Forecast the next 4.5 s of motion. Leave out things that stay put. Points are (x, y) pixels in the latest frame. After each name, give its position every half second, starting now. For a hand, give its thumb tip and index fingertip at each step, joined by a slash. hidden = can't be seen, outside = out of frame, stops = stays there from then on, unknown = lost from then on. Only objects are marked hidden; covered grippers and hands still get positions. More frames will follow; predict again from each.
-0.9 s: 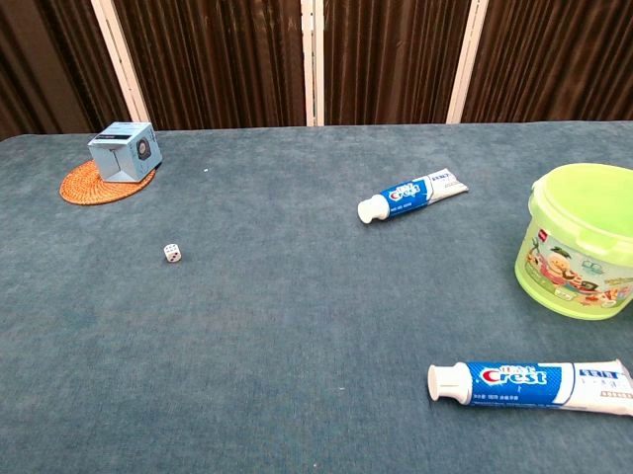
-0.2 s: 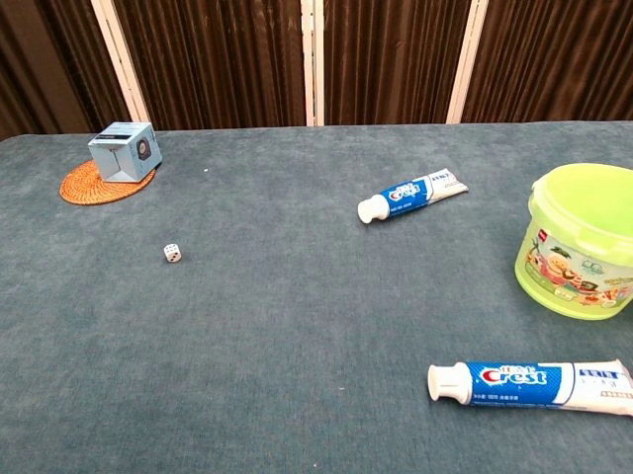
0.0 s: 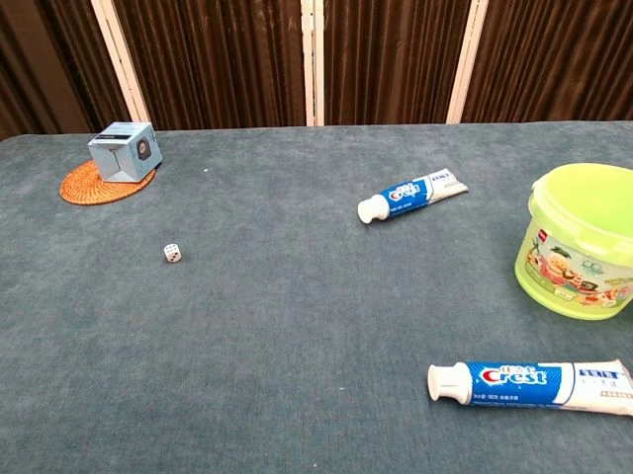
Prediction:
small white die: (172, 253) (172, 253) (172, 253) (172, 253) (172, 253) (172, 253) (176, 228) (180, 246) (184, 278) (187, 283)
robot hand with orange fingertips: outside (77, 228)/(114, 170) (139, 250)/(175, 209) (154, 253)/(185, 228) (163, 260)/(187, 240) (164, 263)/(180, 249) (171, 238)/(184, 224) (176, 202)/(215, 158) (131, 193)/(194, 102) (61, 218)/(121, 103)

